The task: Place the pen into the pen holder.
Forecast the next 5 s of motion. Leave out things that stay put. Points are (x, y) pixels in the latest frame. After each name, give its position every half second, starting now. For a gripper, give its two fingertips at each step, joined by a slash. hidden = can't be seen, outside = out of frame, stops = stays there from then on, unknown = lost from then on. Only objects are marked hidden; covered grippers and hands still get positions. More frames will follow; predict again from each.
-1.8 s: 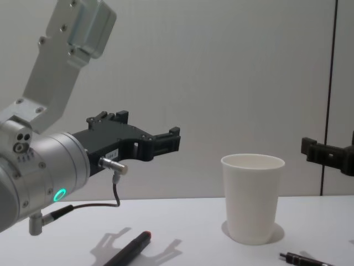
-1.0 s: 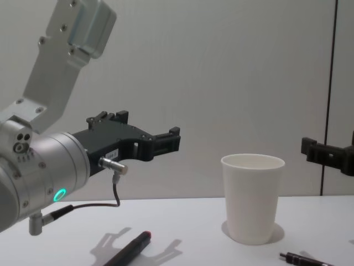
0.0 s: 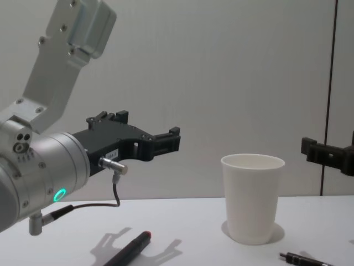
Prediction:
right gripper: (306, 145)/(353, 137) (306, 145)/(353, 137) (308, 145)/(353, 137) (317, 153)/(353, 145) (332, 180)/(353, 172) (342, 222)/(353, 213) (341, 256)/(353, 245) (334, 265)/(353, 262) (327, 265)/(353, 265) (321, 265)/(353, 265) (315, 265)/(353, 264)

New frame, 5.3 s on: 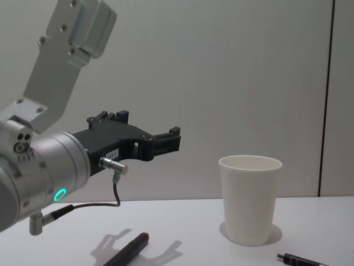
black retractable pen: (322, 265) (322, 265) (322, 265) (326, 263) (332, 260) (338, 227) (349, 177) (352, 110) (339, 99) (321, 99) (297, 98)
right gripper: (311, 265)/(353, 262) (307, 265)/(353, 255) (323, 265)/(347, 258) (332, 264)/(344, 258) (334, 260)/(343, 254) (339, 226)/(347, 221) (351, 179)/(353, 174) (353, 121)/(353, 117) (339, 102)/(344, 98) (317, 93)/(328, 89) (291, 89)/(302, 86)

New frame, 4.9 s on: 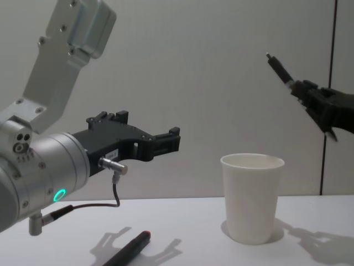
black retractable pen: (301, 97) (278, 100) (259, 109) (244, 117) (246, 129) (240, 149) (235, 173) (234, 179) stops
right gripper: (295, 89)/(306, 85) (272, 92)/(283, 89) (253, 101)/(263, 98) (238, 110)/(248, 106) (240, 121)/(249, 118) (239, 127)/(251, 123) (232, 130)/(257, 123) (236, 127)/(268, 120) (251, 123)/(286, 117) (260, 128)/(297, 122) (275, 136)/(317, 130)

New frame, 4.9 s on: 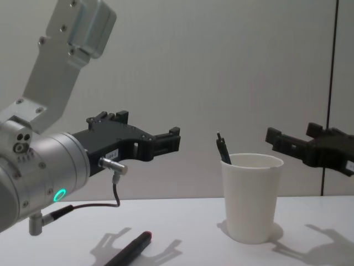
left gripper: (123, 115)/(175, 132) (123, 115)/(175, 132) (123, 115)/(175, 132) (124, 115)/(176, 132) (121, 120)/(173, 136) (113, 137)/(167, 155) (110, 168)/(165, 187) (103, 202)/(159, 221) (96, 228)/(155, 246) (92, 244)/(149, 260) (87, 255)/(144, 265)
right gripper: (271, 135)/(312, 129) (289, 141)/(336, 135) (306, 145)/(353, 137) stops

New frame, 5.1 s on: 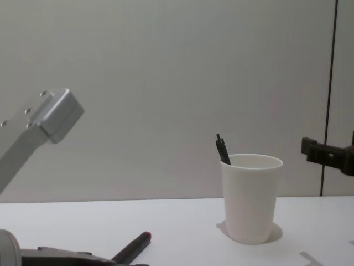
black marker with red ends: (122, 258) (122, 258) (122, 258) (122, 258) (122, 258) (122, 258) (122, 258) (123, 248) (123, 231) (124, 214) (138, 176)
left gripper: (86, 257)/(143, 265) (85, 259)/(143, 265) (82, 262)/(141, 265) (81, 264)/(136, 265) (82, 265)/(130, 265) (88, 265)/(122, 265) (93, 265)/(114, 265) (98, 255)/(113, 256) (101, 238)/(116, 240) (104, 220)/(119, 224) (118, 183)/(133, 188)

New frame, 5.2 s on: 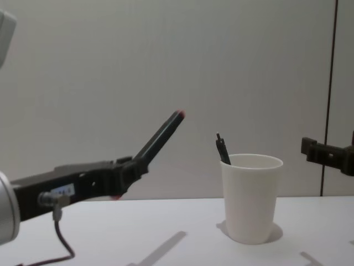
black marker with red ends: (148, 155) (194, 130) (230, 128) (243, 130) (250, 132) stops
left gripper: (127, 162)/(142, 168) (170, 140)/(185, 147) (204, 139)/(220, 148) (216, 140)/(232, 151) (223, 142)/(238, 153) stops
right gripper: (306, 145)/(353, 137) (306, 145)/(353, 137) (306, 145)/(353, 137) (306, 141)/(353, 135) (305, 136)/(353, 131) (325, 135)/(353, 138) (325, 124)/(353, 137) (318, 110)/(351, 134) (309, 98)/(336, 136) (293, 89)/(317, 136) (278, 83)/(301, 132)

